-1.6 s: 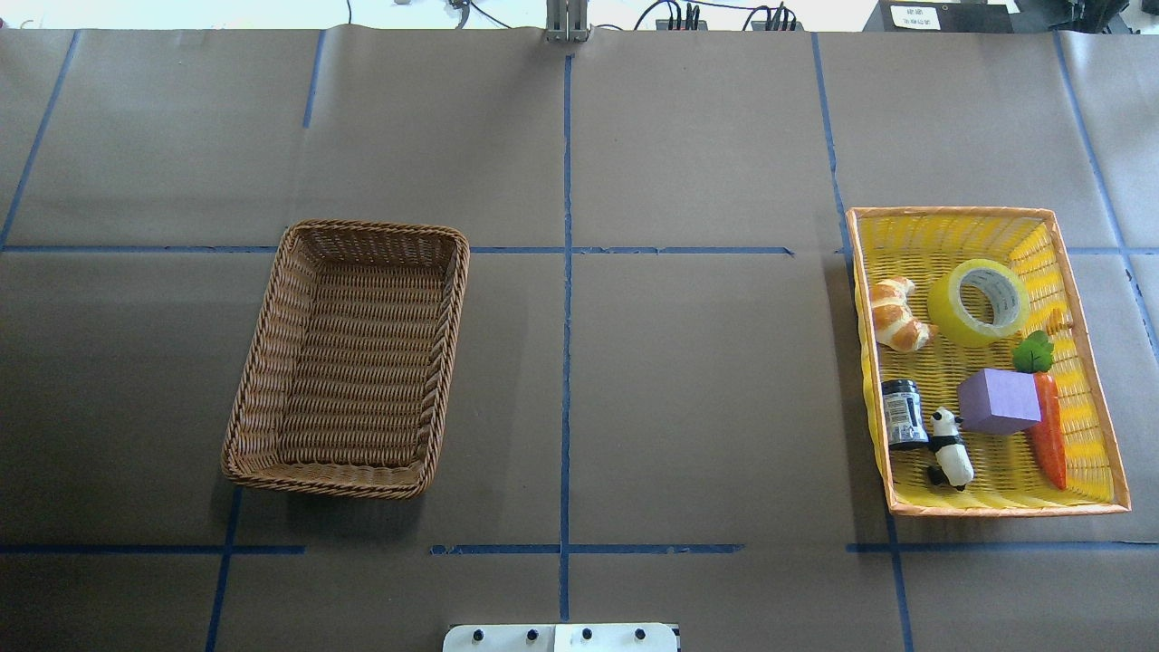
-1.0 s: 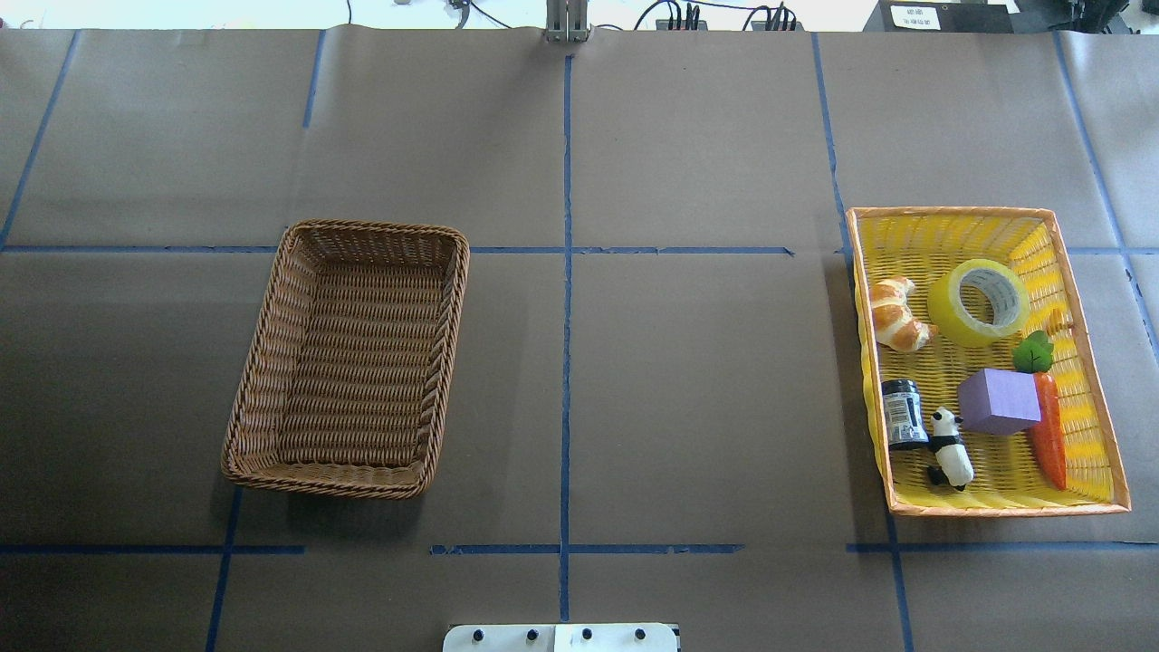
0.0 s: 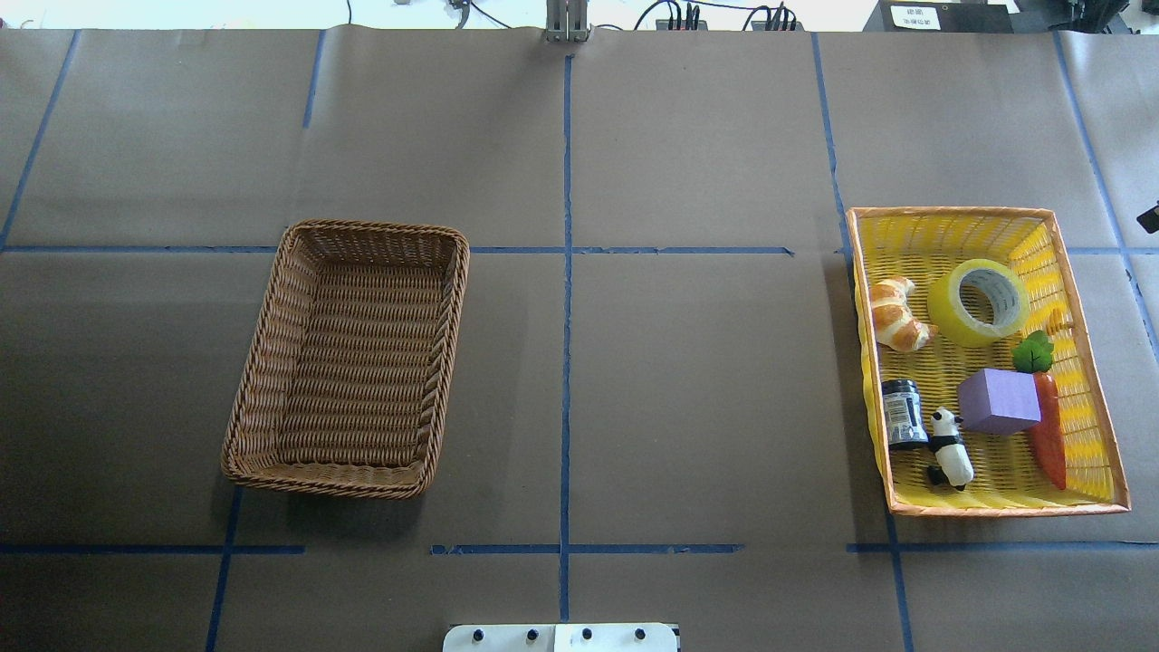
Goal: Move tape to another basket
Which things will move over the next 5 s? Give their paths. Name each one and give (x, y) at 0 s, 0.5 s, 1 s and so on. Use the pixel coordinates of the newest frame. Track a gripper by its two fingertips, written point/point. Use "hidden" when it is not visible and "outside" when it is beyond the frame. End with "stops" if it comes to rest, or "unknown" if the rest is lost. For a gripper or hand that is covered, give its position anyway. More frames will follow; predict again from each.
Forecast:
yellow tape roll: (978, 302) (978, 302) (978, 302) (978, 302) (978, 302) (978, 302) (978, 303) (983, 273) (954, 234) (914, 207) (849, 213)
robot's left gripper: outside outside outside outside outside outside outside outside outside outside outside/(34, 244)
robot's right gripper: (1142, 225)/outside (1066, 233)/(1121, 206) (1023, 253)/(1076, 228) (1000, 272)/(1052, 248) (985, 296)/(1036, 270) (978, 303)/(1022, 280) (992, 297)/(1002, 291) (999, 267)/(1010, 262) (971, 233)/(983, 229) (933, 211)/(946, 210) (870, 219)/(883, 220)

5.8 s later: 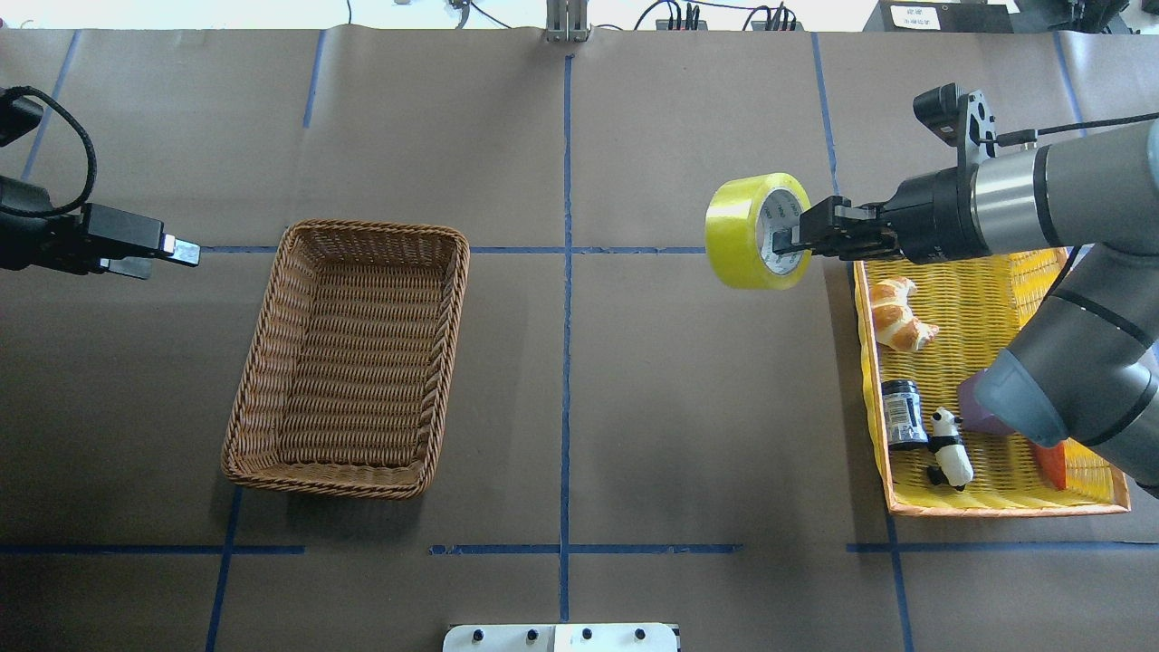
yellow tape roll: (759, 232) (744, 262) (730, 292) (703, 335) (654, 427) (624, 476) (601, 507) (593, 519) (589, 521) stops
robot's left gripper: (153, 271)/(199, 259) (278, 285)/(314, 259) (401, 347)/(437, 316) (463, 388)/(488, 342) (478, 393)/(492, 337) (492, 411)/(504, 350) (494, 431)/(496, 353) (525, 472)/(529, 395) (558, 504)/(565, 428) (592, 539)/(600, 464) (610, 562)/(620, 493)
robot's right gripper: (774, 246)/(783, 250) (747, 288)/(754, 291) (733, 306)/(738, 310) (701, 344)/(704, 347) (657, 434)/(659, 435) (596, 485)/(598, 486) (585, 513)/(585, 514) (582, 521)/(582, 522) (580, 523)/(580, 524) stops

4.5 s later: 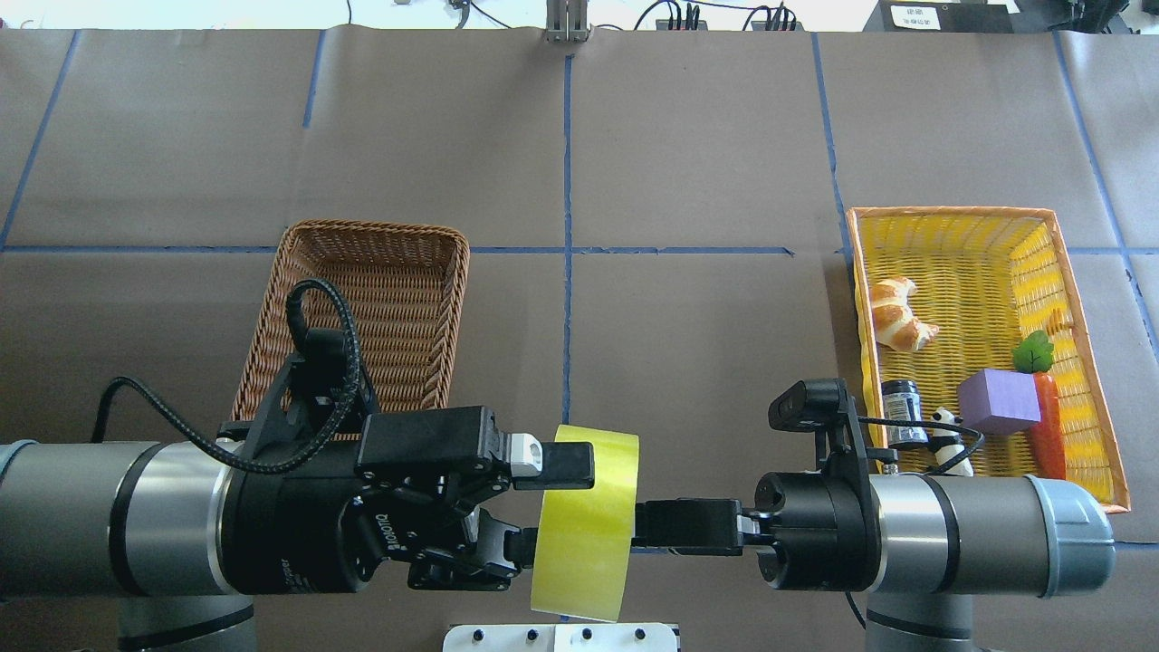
yellow tape roll: (585, 522) (585, 526) (585, 533) (590, 537) (590, 546) (590, 555) (577, 539) (551, 480) (528, 430) (498, 386) (444, 361)
robot's left gripper: (595, 543)/(603, 468) (610, 562)/(620, 494) (623, 553)/(632, 500) (638, 536)/(642, 517) (638, 530)/(642, 516) (635, 527)/(638, 513) (622, 508)/(624, 494) (595, 449)/(596, 433) (556, 395)/(559, 381) (536, 363)/(544, 352) (488, 350)/(500, 343)
robot's right gripper: (576, 524)/(576, 525) (575, 527)/(575, 528) (574, 532)/(574, 533) (572, 538)/(572, 539) (572, 541)/(572, 542) (589, 537)/(587, 539) (612, 531)/(607, 533) (638, 493)/(633, 498) (635, 427)/(653, 440) (692, 330)/(734, 355) (755, 300)/(814, 317)

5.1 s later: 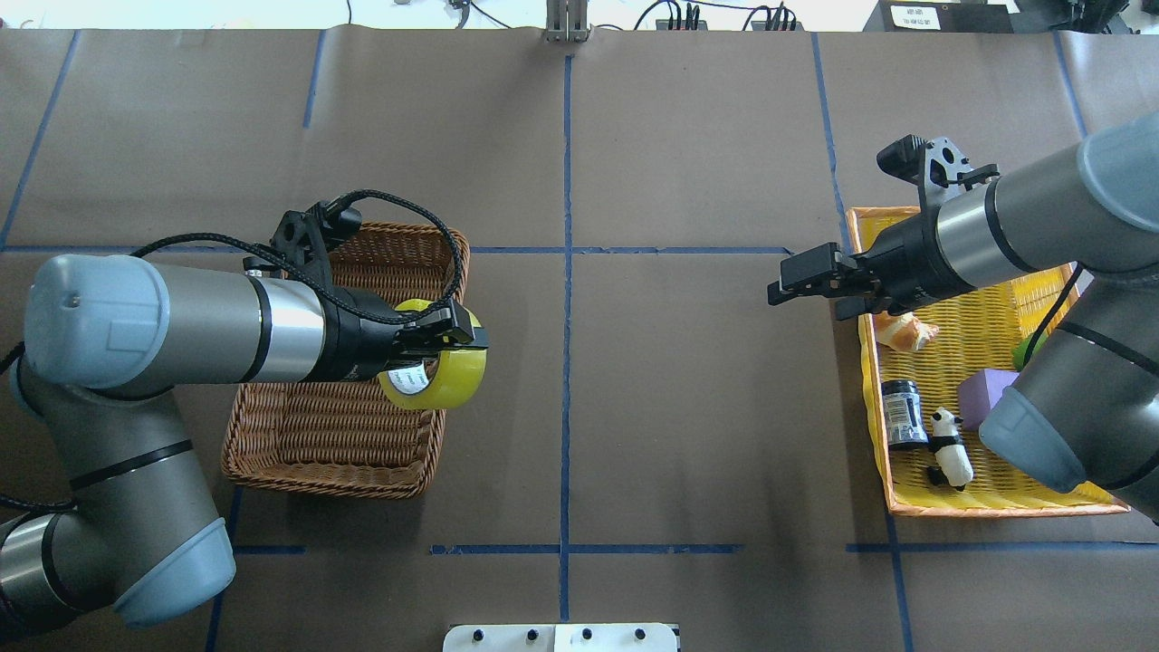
yellow tape roll: (433, 355) (372, 343) (356, 352) (365, 364) stops
robot's left gripper: (473, 347)/(486, 341) (399, 336)/(414, 333) (384, 360)/(399, 359) (363, 360)/(413, 365) (278, 302)/(344, 325) (84, 238)/(146, 270) outside outside outside outside outside
robot's right gripper: (770, 298)/(831, 312) (869, 281)/(939, 274) (970, 273)/(1037, 251) (987, 269)/(1053, 248) (1077, 272)/(1139, 245) outside outside outside outside stops

